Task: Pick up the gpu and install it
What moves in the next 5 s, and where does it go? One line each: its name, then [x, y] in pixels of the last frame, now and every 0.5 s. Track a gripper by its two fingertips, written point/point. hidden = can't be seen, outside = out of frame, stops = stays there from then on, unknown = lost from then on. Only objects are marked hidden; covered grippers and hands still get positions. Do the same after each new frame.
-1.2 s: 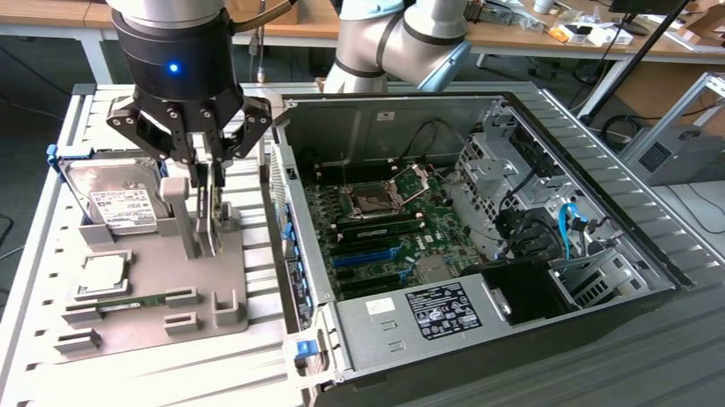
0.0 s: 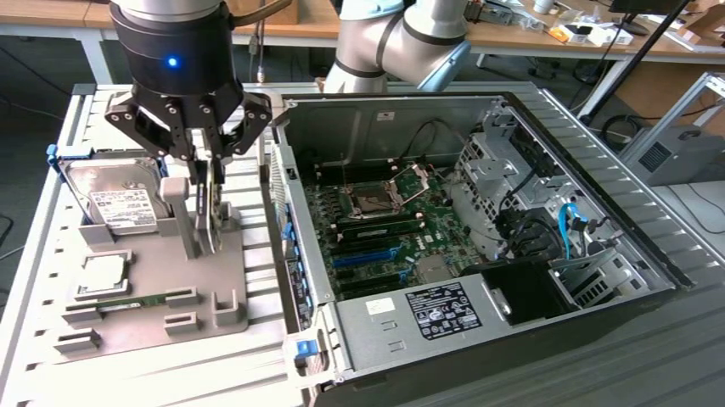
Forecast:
graphics card: [208, 198] [208, 196] [207, 195] [207, 194] [207, 193] [207, 190] [206, 188] [206, 186] stops
gripper: [246, 182]/[230, 183] [246, 181]/[230, 182] [246, 180]/[230, 181] [245, 178]/[229, 179] [245, 177]/[229, 178] [245, 175]/[229, 176] [245, 173]/[229, 174] [245, 171]/[228, 172] stops

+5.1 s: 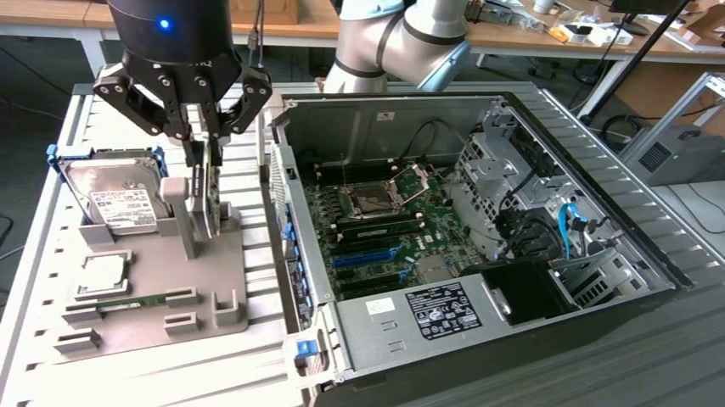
graphics card: [205, 181] [204, 178] [204, 177] [204, 174] [203, 172] [203, 170] [202, 168] [202, 165] [202, 163] stops
gripper: [244, 166]/[227, 167] [244, 164]/[227, 165] [243, 162]/[227, 163] [243, 160]/[227, 161] [243, 158]/[226, 159] [243, 155]/[226, 156] [242, 153]/[225, 154] [242, 151]/[225, 151] [242, 148]/[225, 149] stops

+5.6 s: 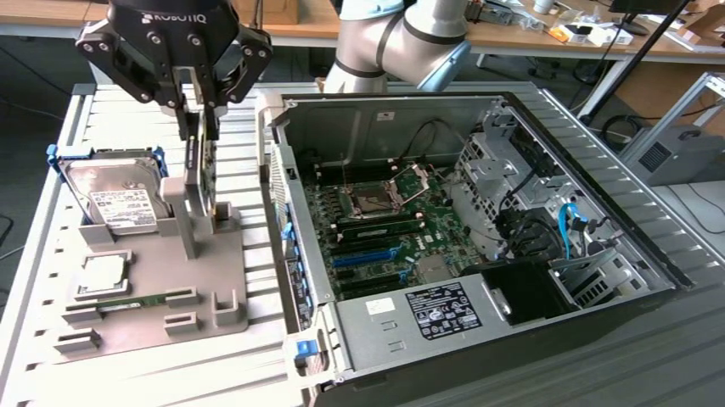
graphics card: [199, 156] [199, 153] [199, 149] [198, 147] [197, 146] [202, 146] [206, 146] [217, 145] [227, 144] [234, 144] [240, 144]
gripper: [241, 142]/[224, 142] [241, 139]/[223, 140] [240, 136]/[223, 136] [240, 133]/[222, 134] [240, 133]/[222, 134] [240, 133]/[222, 134] [247, 132]/[229, 133] [255, 132]/[238, 132] [263, 131]/[245, 132] [269, 131]/[252, 131] [275, 130]/[258, 131]

